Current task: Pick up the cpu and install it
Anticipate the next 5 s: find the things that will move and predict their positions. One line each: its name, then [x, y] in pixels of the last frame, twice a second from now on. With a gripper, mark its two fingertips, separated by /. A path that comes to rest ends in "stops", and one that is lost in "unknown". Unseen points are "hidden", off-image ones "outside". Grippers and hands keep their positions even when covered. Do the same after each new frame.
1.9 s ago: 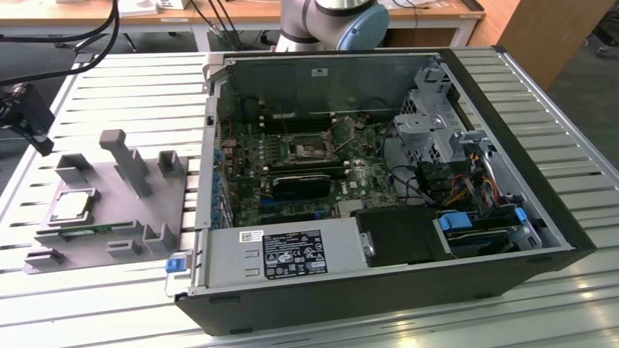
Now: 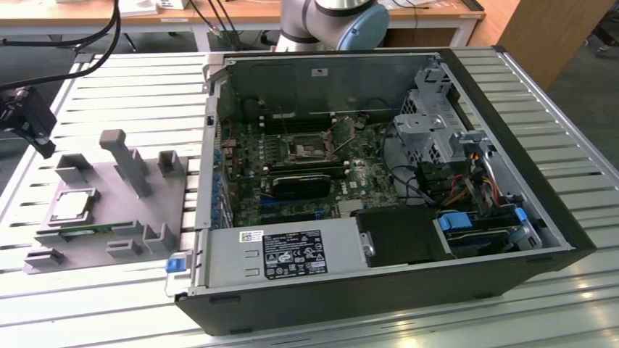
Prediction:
gripper: [58, 172]/[8, 173] [58, 172]/[8, 174] [59, 173]/[9, 175] [59, 173]/[9, 175] [60, 175]/[10, 176] [60, 176]/[11, 178] [63, 179]/[14, 182] [66, 181]/[16, 186] stops

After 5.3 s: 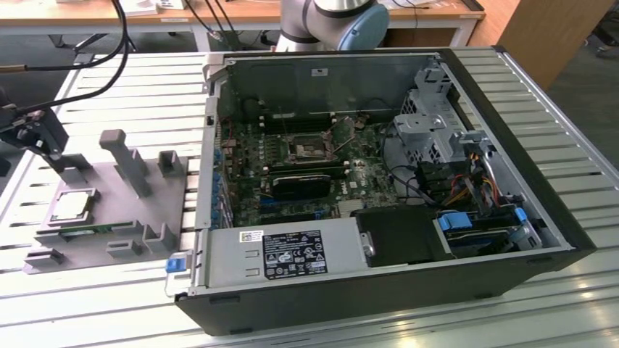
gripper: [69, 185]/[20, 189] [69, 185]/[20, 190] [69, 186]/[21, 191] [70, 187]/[22, 192] [72, 188]/[23, 193] [72, 189]/[24, 194] [73, 190]/[25, 195] [75, 192]/[28, 197] [77, 195]/[30, 200] stops

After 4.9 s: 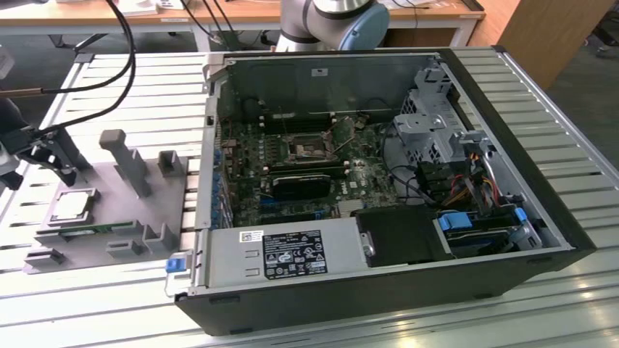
gripper: [79, 197]/[32, 202] [81, 200]/[35, 205] [84, 203]/[38, 208] [87, 205]/[41, 210] [88, 207]/[43, 212] [89, 208]/[45, 213] [90, 208]/[45, 214] [90, 209]/[46, 214] [92, 211]/[48, 215] [94, 213]/[51, 218] [97, 215]/[54, 220]

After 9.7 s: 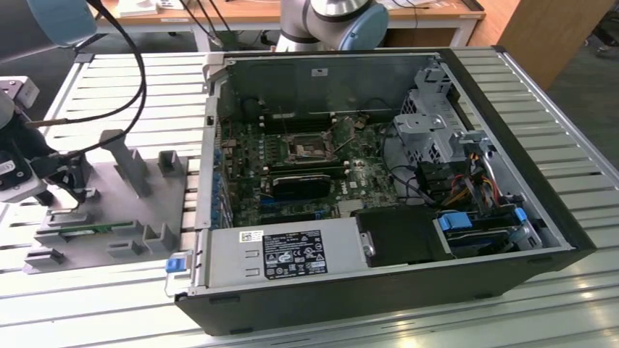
silver square CPU: [64, 199] [62, 197] [61, 196] [60, 195] [59, 195] [58, 194] [57, 194] stops

